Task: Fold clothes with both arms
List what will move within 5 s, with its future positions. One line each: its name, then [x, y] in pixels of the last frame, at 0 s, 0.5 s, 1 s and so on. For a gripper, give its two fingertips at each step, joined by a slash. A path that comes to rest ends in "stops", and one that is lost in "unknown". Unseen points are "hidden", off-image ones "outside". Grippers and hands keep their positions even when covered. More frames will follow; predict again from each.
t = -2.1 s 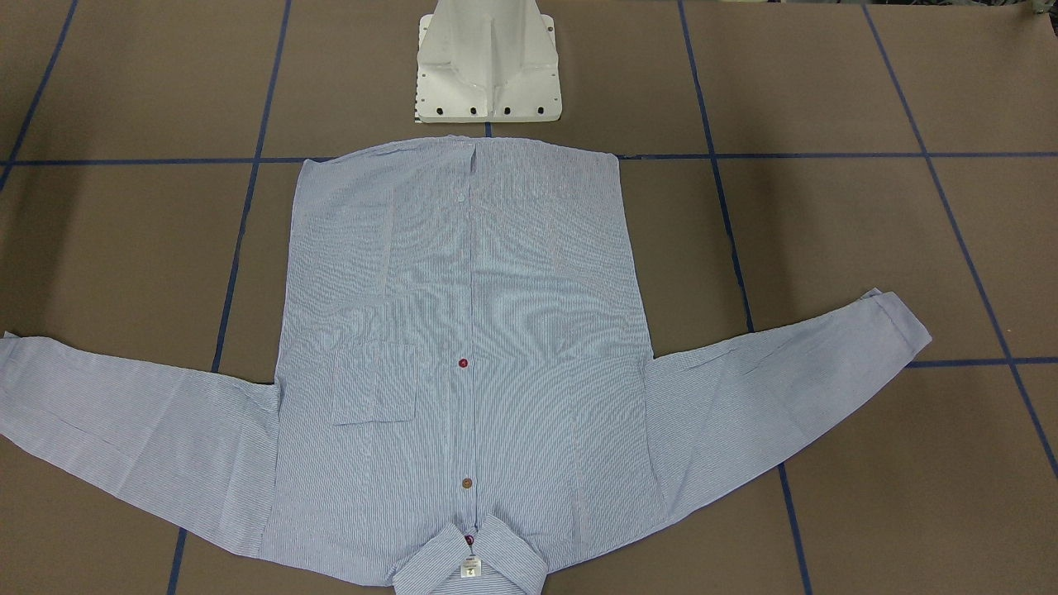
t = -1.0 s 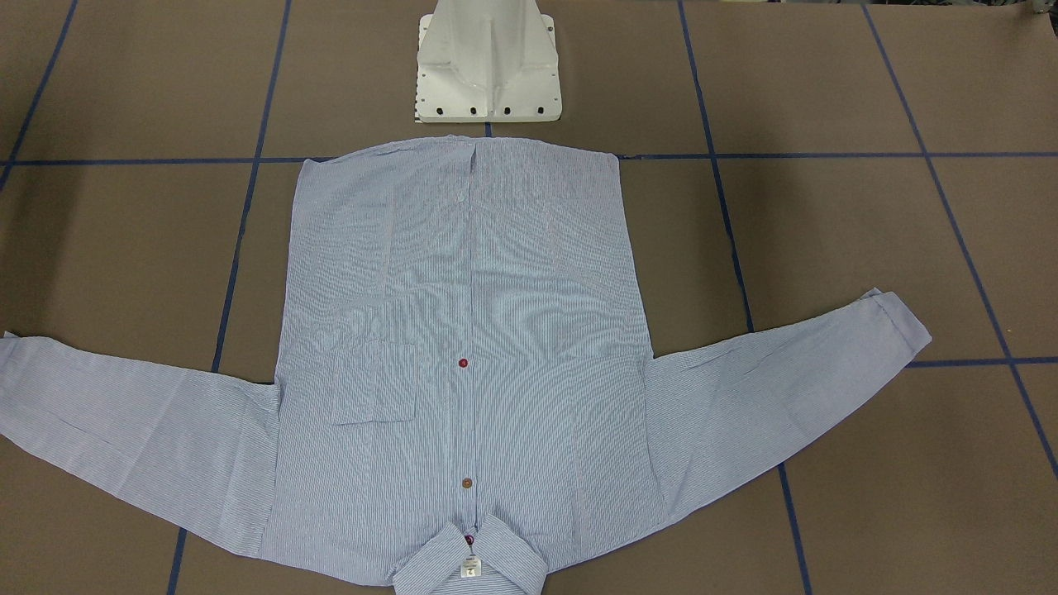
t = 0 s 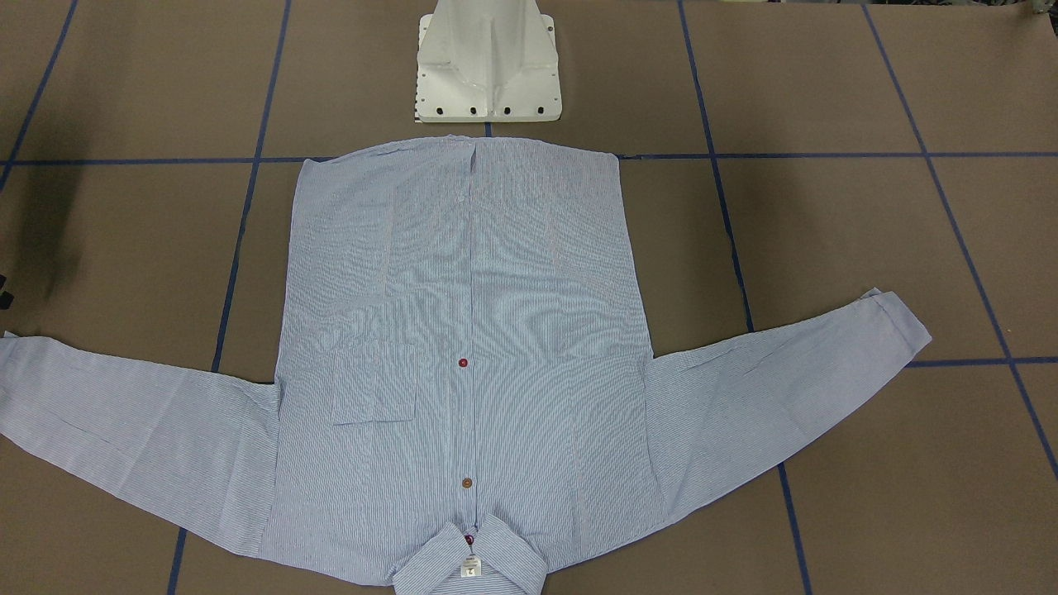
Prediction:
robot's right gripper: [8, 306]/outside [22, 324]/outside [21, 337]/outside [13, 340]/outside [14, 342]/outside [15, 343]/outside [16, 343]/outside [15, 345]/outside [7, 345]/outside outside outside

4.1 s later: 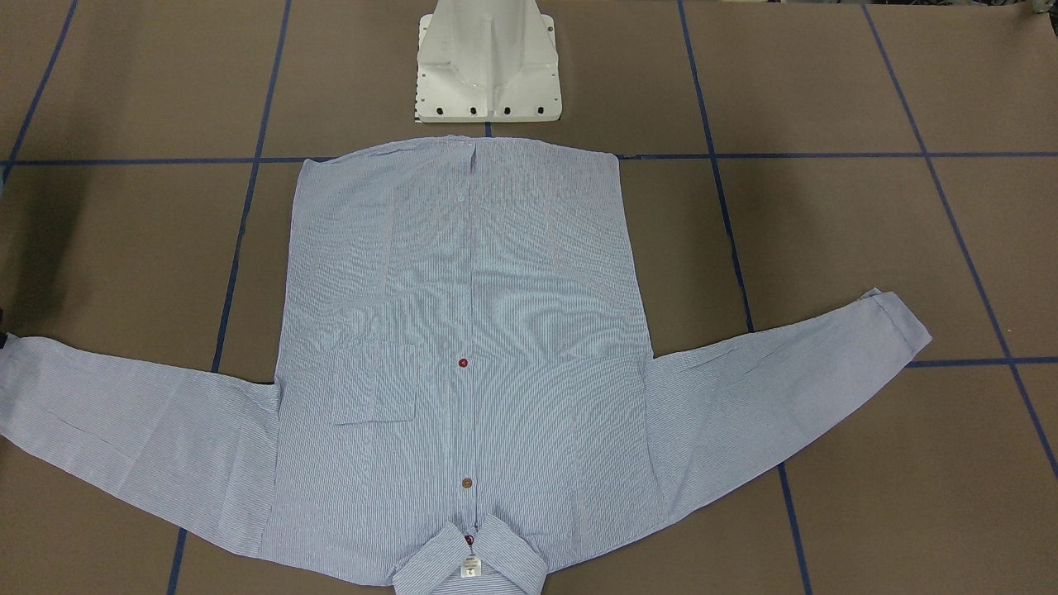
light blue striped shirt: [458, 380] [459, 380] [461, 380] [463, 380] [492, 378] [506, 375] stops
robot's right gripper: [4, 345]/outside outside outside [72, 353]/[71, 354] [270, 357]/[269, 358] [429, 363]/[428, 364] [496, 361]/[495, 362] [533, 371]/[532, 372] [603, 372]/[594, 377] [638, 351]/[588, 375] [606, 362]/[543, 385]

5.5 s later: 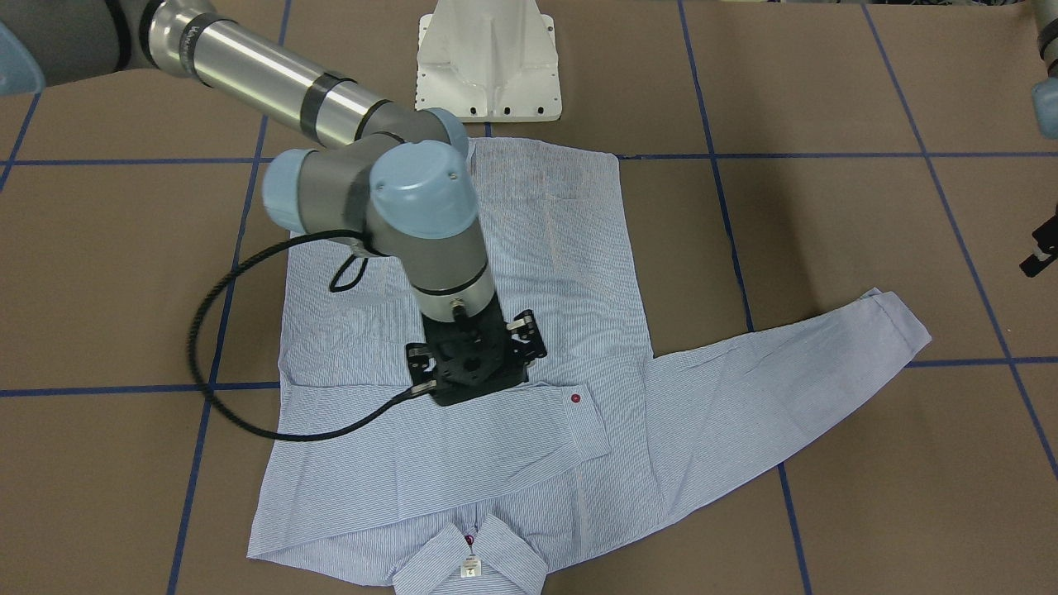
light blue striped shirt: [512, 374] [512, 374] [512, 374] [512, 374] [512, 374] [512, 374] [509, 374] [506, 374] [491, 372] [476, 370] [468, 367]
robot's left gripper: outside/[1013, 275] [990, 287]/[950, 289] [934, 301]/[903, 309] [913, 310]/[888, 317] [905, 314]/[894, 317] [901, 315]/[900, 316] [886, 319]/[886, 319] [849, 346]/[849, 346] [758, 366]/[758, 366] [591, 400]/[591, 400] [493, 405]/[493, 405]
robot's right gripper: [500, 381]/[429, 401] [377, 364]/[295, 386] [255, 335]/[165, 358] [208, 322]/[113, 345] [207, 320]/[113, 343] [208, 321]/[114, 344] [195, 322]/[102, 343] [148, 301]/[59, 316] [127, 282]/[40, 294] [119, 265]/[33, 277] [116, 263]/[31, 275]

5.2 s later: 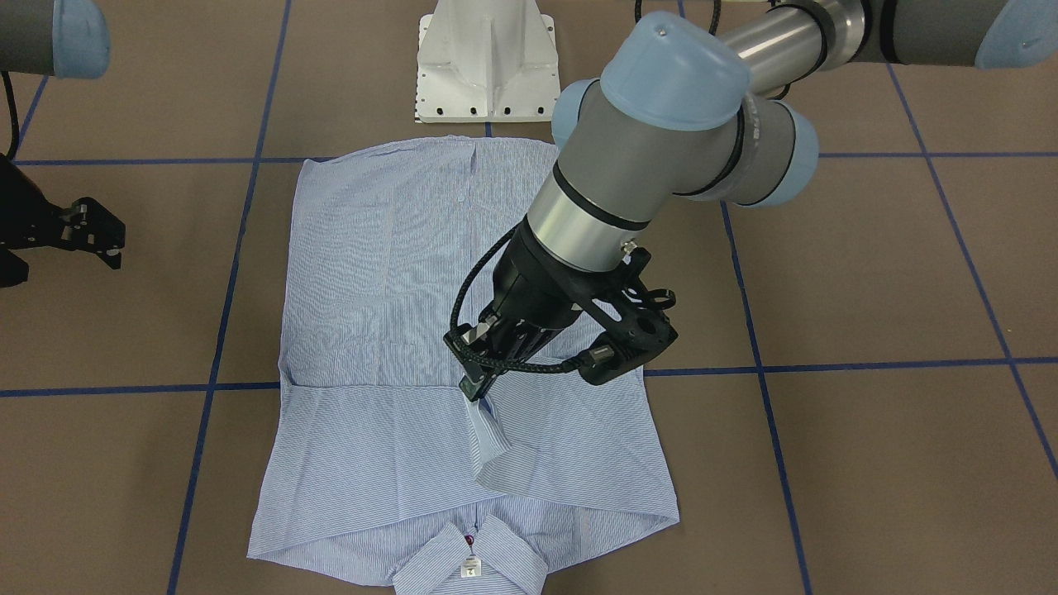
robot's left gripper: [473, 395]/[473, 395] [454, 378]/[454, 378] [410, 364]/[410, 364] [376, 362]/[365, 363] [379, 339]/[324, 340] [448, 333]/[388, 335] [551, 287]/[493, 283] [571, 269]/[514, 263] stops
robot's right gripper: [116, 263]/[30, 275] [114, 264]/[29, 275] [115, 265]/[29, 276] [115, 266]/[30, 276] [123, 268]/[39, 280] [210, 257]/[138, 265] [291, 208]/[231, 213] [323, 176]/[270, 180] [322, 177]/[274, 179] [318, 178]/[284, 180] [311, 180]/[297, 180]

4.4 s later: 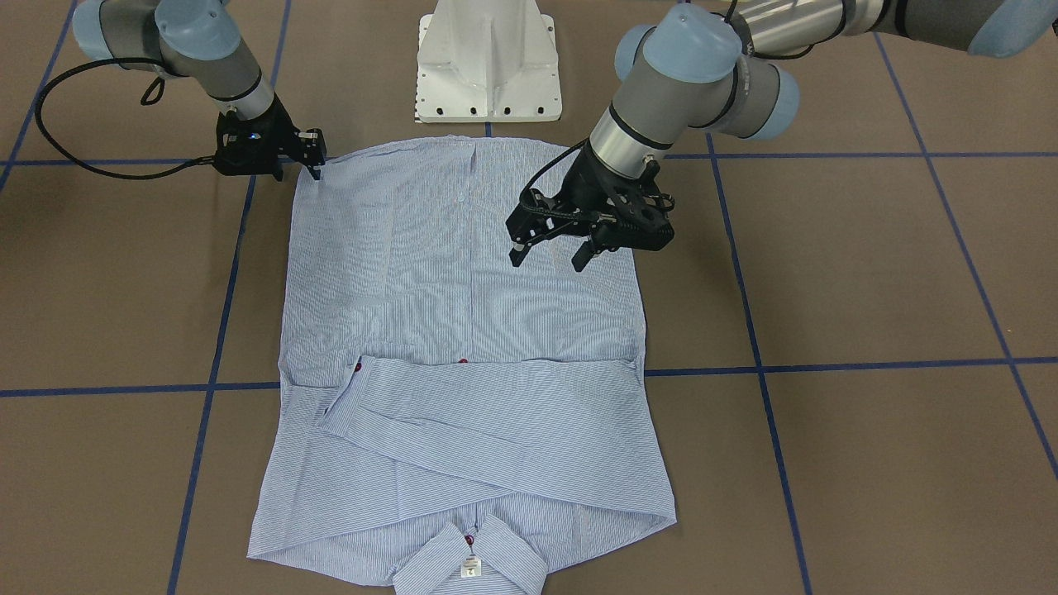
robot's left gripper: [572, 269]/[515, 263] [575, 272]/[518, 266] [576, 273]/[519, 268] [577, 274]/[520, 269] [611, 257]/[558, 254] [642, 207]/[596, 207] [636, 183]/[596, 187] [627, 178]/[597, 182] [624, 175]/[598, 178] [623, 174]/[601, 178] [615, 175]/[602, 177]
robot's right gripper: [319, 178]/[282, 179] [310, 180]/[296, 180] [314, 178]/[299, 179] [308, 178]/[306, 178] [313, 169]/[312, 169] stops

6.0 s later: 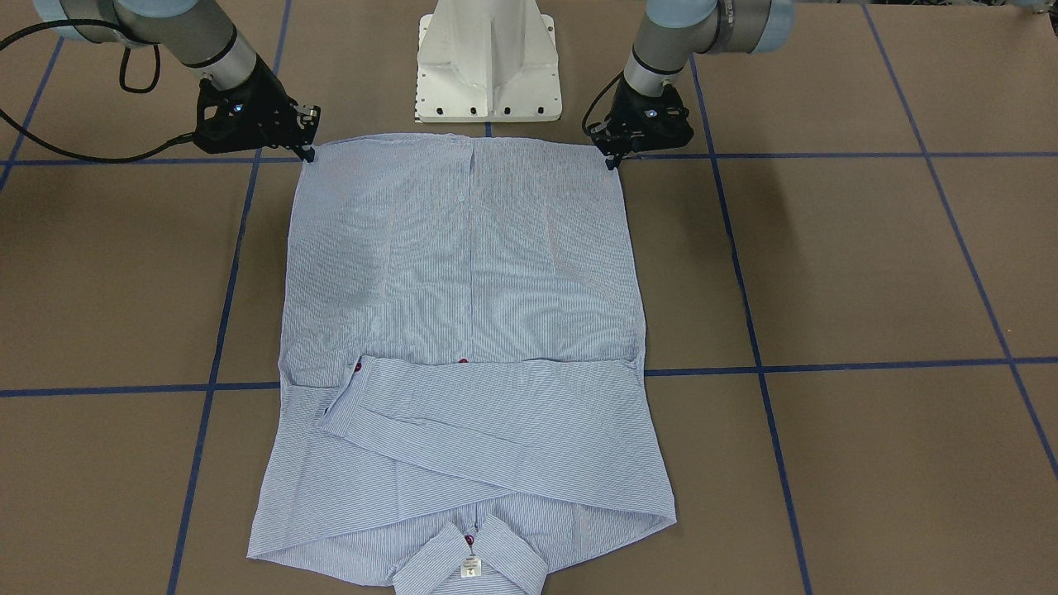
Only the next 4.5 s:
light blue striped shirt: [465, 364] [465, 353] [466, 346] [466, 348] [466, 351] [466, 336] [465, 302] [465, 268] [463, 279] [463, 288]
robot's left gripper: [610, 168]/[609, 168] [618, 149]/[617, 149] [628, 160]/[628, 160] [631, 165]/[631, 165] [620, 149]/[619, 149] [621, 109]/[620, 109] [629, 80]/[628, 80] [620, 45]/[619, 45] [615, 68]/[615, 67] [634, 126]/[634, 125]
robot's right gripper: [311, 160]/[311, 160] [301, 149]/[301, 149] [289, 156]/[289, 156] [282, 167]/[281, 167] [282, 159]/[282, 159] [279, 129]/[278, 129] [266, 86]/[266, 86] [261, 54]/[260, 54] [257, 90]/[257, 90] [246, 150]/[246, 150]

